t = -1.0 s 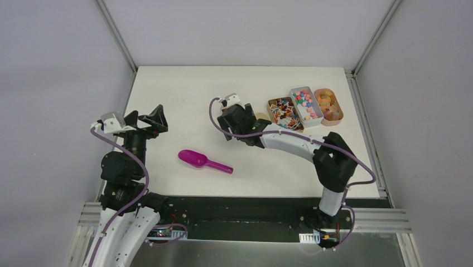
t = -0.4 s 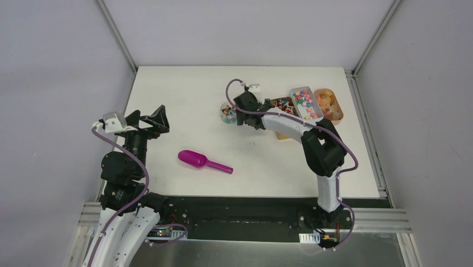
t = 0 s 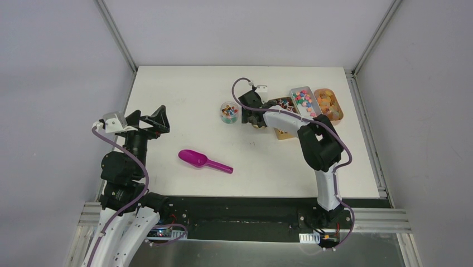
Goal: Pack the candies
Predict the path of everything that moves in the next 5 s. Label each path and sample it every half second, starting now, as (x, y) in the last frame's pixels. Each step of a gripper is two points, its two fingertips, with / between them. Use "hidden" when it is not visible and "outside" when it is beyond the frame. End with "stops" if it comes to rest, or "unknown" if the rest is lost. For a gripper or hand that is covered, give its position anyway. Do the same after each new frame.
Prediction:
gold round lid: (260, 120) (260, 120) (260, 120) (257, 119) (255, 116) (243, 100) (232, 104) (228, 109) stops
robot's left gripper: (138, 108)/(163, 105) (138, 108)/(163, 105) (138, 108)/(163, 105) (140, 107)/(165, 104) (168, 101)/(191, 98) (170, 104)/(185, 95) (171, 109)/(185, 100) (171, 109)/(185, 100) (172, 109)/(185, 100) (185, 110)/(196, 103) (204, 106)/(213, 101)
robot's right gripper: (250, 119)/(269, 119) (250, 120)/(269, 121) (246, 120)/(265, 120) (245, 119)/(263, 119) (248, 120)/(265, 117) (235, 101)/(252, 96) (219, 110)/(234, 103) (221, 113)/(236, 105) (221, 113)/(239, 104) (230, 99)/(243, 96) (234, 100)/(240, 99)

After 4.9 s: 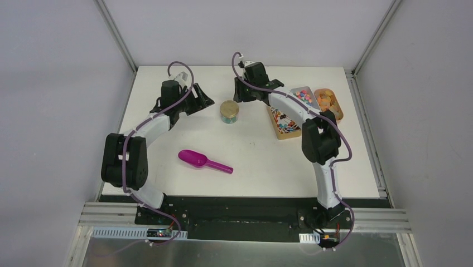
robot's left gripper: (203, 105)/(213, 101) (211, 105)/(219, 102) (214, 108)/(221, 105) (216, 108)/(221, 106) (221, 109)/(223, 108) (222, 113)/(226, 110) (222, 109)/(223, 109) (223, 107)/(226, 105) (215, 103)/(226, 97) (200, 84)/(215, 85) (194, 105)/(209, 108)
robot's right gripper: (235, 99)/(241, 98) (235, 106)/(239, 105) (235, 106)/(238, 105) (235, 106)/(237, 106) (236, 107)/(238, 107) (236, 108)/(239, 108) (238, 109)/(240, 109) (238, 109)/(241, 109) (240, 108)/(256, 107) (266, 103)/(287, 100) (282, 116)/(304, 115)

